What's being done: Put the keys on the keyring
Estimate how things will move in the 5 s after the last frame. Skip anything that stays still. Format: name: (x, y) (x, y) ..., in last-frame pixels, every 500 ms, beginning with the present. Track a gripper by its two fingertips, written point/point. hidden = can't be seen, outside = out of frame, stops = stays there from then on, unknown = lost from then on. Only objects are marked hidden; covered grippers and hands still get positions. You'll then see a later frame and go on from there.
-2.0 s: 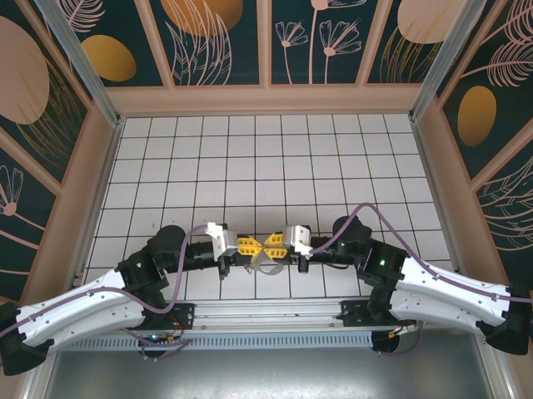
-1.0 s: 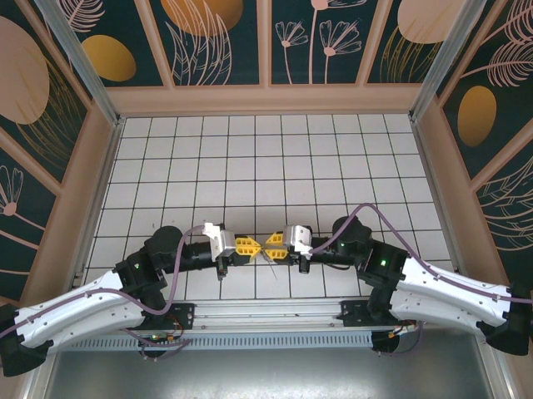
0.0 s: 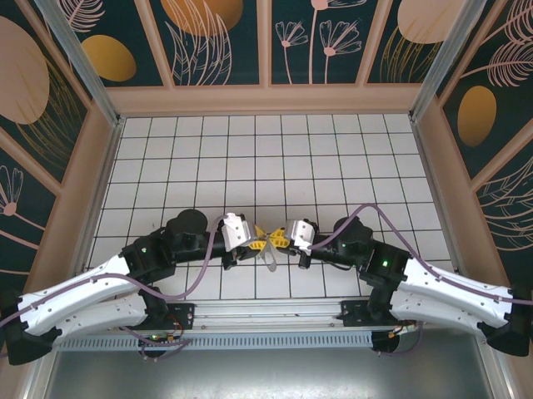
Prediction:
metal keyring holder with rings: (267, 254) (267, 256) (266, 260) (267, 276) (271, 283) (271, 284) (270, 283) (268, 282) (270, 284) (271, 287) (263, 296)
key with yellow tag: (261, 243) (259, 243) (256, 249) (259, 263) (263, 269) (263, 270) (262, 271) (260, 271) (259, 273) (260, 276) (260, 278)
key with yellow tag: (260, 233) (261, 233) (259, 235) (266, 250) (272, 255) (273, 255) (271, 255) (270, 255) (270, 258) (270, 263) (270, 264)
robot's left gripper: (264, 235)/(266, 242) (263, 239)/(263, 239) (260, 243)/(260, 243) (265, 259)/(265, 259) (270, 264)/(270, 264) (271, 264)/(271, 264) (267, 264)/(267, 264) (267, 266)/(267, 266) (267, 267)/(267, 267) (267, 273)/(267, 273) (268, 275)/(268, 275)
robot's right gripper: (271, 238)/(271, 238) (270, 239)/(270, 239) (272, 241)/(275, 233) (268, 253)/(271, 240) (271, 262)/(275, 242) (273, 263)/(279, 242) (271, 270)/(276, 252) (272, 270)/(277, 253) (278, 262)/(285, 245) (274, 265)/(280, 247) (266, 265)/(269, 252)

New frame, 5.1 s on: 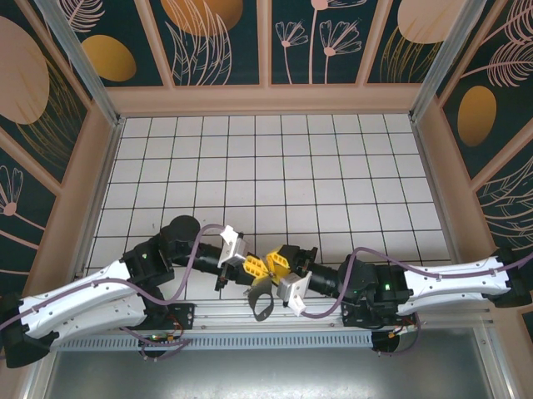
metal keyring holder with rings: (261, 298) (263, 280) (266, 262) (268, 244) stops
key with yellow tag: (260, 278) (264, 265) (268, 251) (272, 238) (268, 238) (258, 236) (246, 233) stops
key with yellow tag: (271, 264) (274, 258) (277, 251) (281, 244) (283, 242) (279, 237) (274, 231) stops
robot's left gripper: (268, 274)/(268, 274) (271, 250)/(271, 250) (282, 225)/(282, 225) (279, 232)/(279, 232) (276, 233)/(276, 233) (254, 221)/(257, 225) (231, 224)/(237, 226) (233, 235)/(241, 238) (238, 235)/(245, 238) (239, 237)/(245, 239) (242, 239)/(242, 239)
robot's right gripper: (266, 266)/(268, 255) (282, 240)/(287, 231) (286, 230)/(294, 218) (278, 239)/(283, 226) (279, 239)/(284, 227) (285, 217)/(295, 203) (271, 227)/(281, 211) stops

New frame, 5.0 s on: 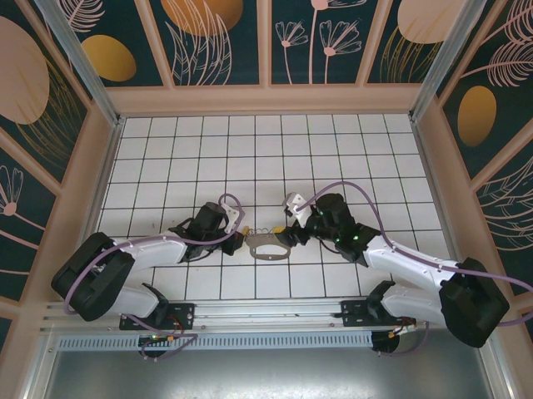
metal keyring holder with rings: (268, 245) (267, 239) (267, 238) (265, 250) (262, 250) (269, 253) (272, 256) (272, 255) (276, 254) (270, 243) (278, 249)
key with yellow tag: (245, 232) (249, 224) (256, 218) (258, 232) (259, 236) (260, 237) (261, 238) (262, 239) (276, 237) (282, 234) (283, 235)
key with yellow tag: (277, 230) (279, 231) (276, 230) (269, 228) (270, 230) (272, 231) (273, 233) (272, 234) (263, 238) (275, 229) (273, 230)
robot's left gripper: (242, 239)/(242, 239) (245, 227)/(245, 227) (253, 221)/(253, 221) (262, 236)/(262, 236) (262, 236)/(262, 236) (262, 239)/(262, 239) (263, 239)/(263, 239) (264, 240)/(264, 240) (265, 227)/(268, 238) (264, 222)/(266, 230) (270, 228)/(271, 235)
robot's right gripper: (275, 228)/(285, 211) (275, 229)/(286, 212) (279, 234)/(288, 217) (274, 245)/(276, 234) (271, 241)/(273, 234) (270, 241)/(272, 234) (269, 242)/(270, 236) (268, 239)/(268, 239) (271, 235)/(271, 235) (279, 229)/(279, 229) (279, 230)/(279, 230)

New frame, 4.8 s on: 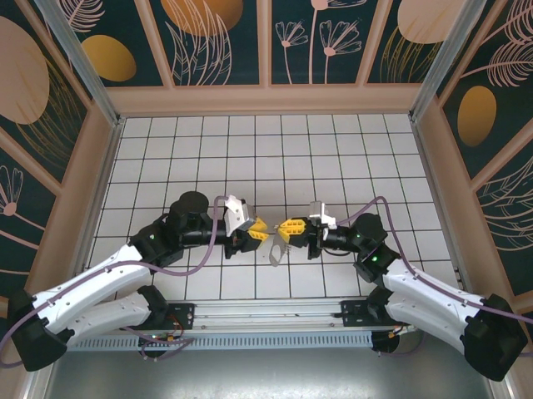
metal keyring holder with rings: (277, 249) (279, 249) (277, 249) (275, 248) (273, 247) (273, 248) (277, 257) (279, 265) (276, 268) (273, 268) (272, 264)
key with yellow tag: (283, 234) (284, 235) (284, 236) (284, 237) (284, 237) (285, 238) (281, 239) (277, 241) (276, 244) (277, 245) (280, 241)
key with yellow tag: (276, 229) (270, 232) (269, 235) (268, 238) (268, 239) (267, 240) (267, 245) (266, 250) stops
robot's left gripper: (267, 228)/(268, 236) (272, 228)/(273, 233) (270, 228)/(271, 234) (272, 231)/(272, 236) (274, 233)/(274, 233) (274, 235)/(274, 235) (272, 240)/(272, 240) (271, 248)/(271, 248) stops
robot's right gripper: (280, 229)/(280, 229) (280, 229)/(280, 229) (280, 231)/(280, 231) (280, 232)/(280, 232) (280, 232)/(280, 232) (282, 235)/(282, 229) (284, 234)/(288, 222) (277, 244)/(280, 230) (275, 247)/(277, 235) (275, 245)/(275, 244) (279, 239)/(279, 239)

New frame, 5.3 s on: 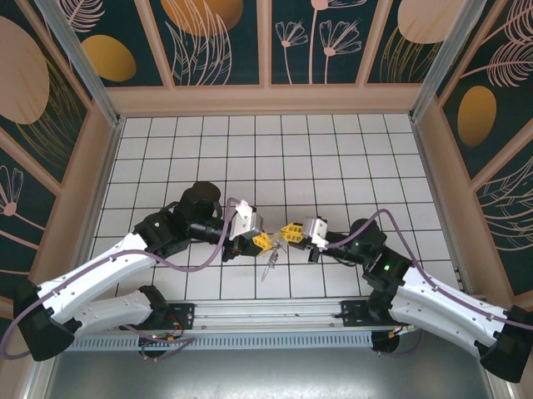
key with yellow tag: (281, 238) (274, 247) (272, 249) (272, 248) (273, 247) (276, 244) (274, 243) (274, 242) (276, 243) (280, 244) (283, 243)
robot's right gripper: (282, 231)/(282, 231) (287, 223)/(287, 223) (279, 243)/(283, 228) (277, 251)/(278, 241) (276, 249)/(276, 245) (279, 238)/(279, 238) (288, 223)/(288, 223) (281, 240)/(285, 228) (277, 246)/(278, 239) (276, 242)/(276, 242) (282, 240)/(282, 240)

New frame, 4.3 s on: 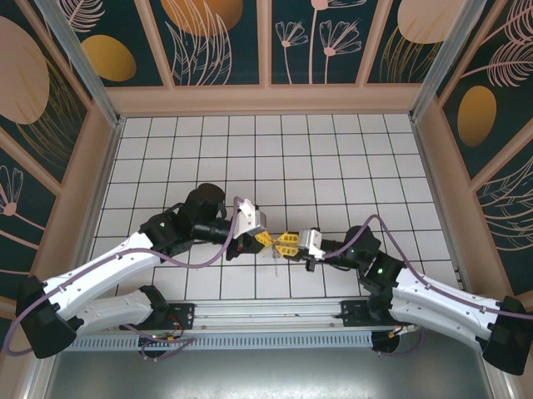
key with yellow tag: (279, 244) (282, 244) (285, 243) (286, 243) (286, 242) (286, 240) (285, 238) (283, 238) (283, 248) (280, 256) (284, 251)
robot's left gripper: (271, 243)/(271, 243) (274, 239)/(274, 241) (276, 237)/(276, 240) (277, 236)/(277, 239) (276, 237)/(276, 238) (279, 234)/(279, 236) (279, 233)/(279, 233) (278, 232)/(278, 232) (276, 242)/(276, 242) (273, 252)/(273, 252) (274, 253)/(274, 253)
robot's right gripper: (276, 246)/(277, 242) (279, 241)/(279, 241) (284, 238)/(284, 238) (284, 237)/(284, 237) (283, 237)/(283, 237) (282, 235)/(282, 235) (282, 234)/(282, 234) (279, 233)/(279, 233) (282, 244)/(286, 230) (279, 254)/(281, 241) (276, 251)/(276, 251)

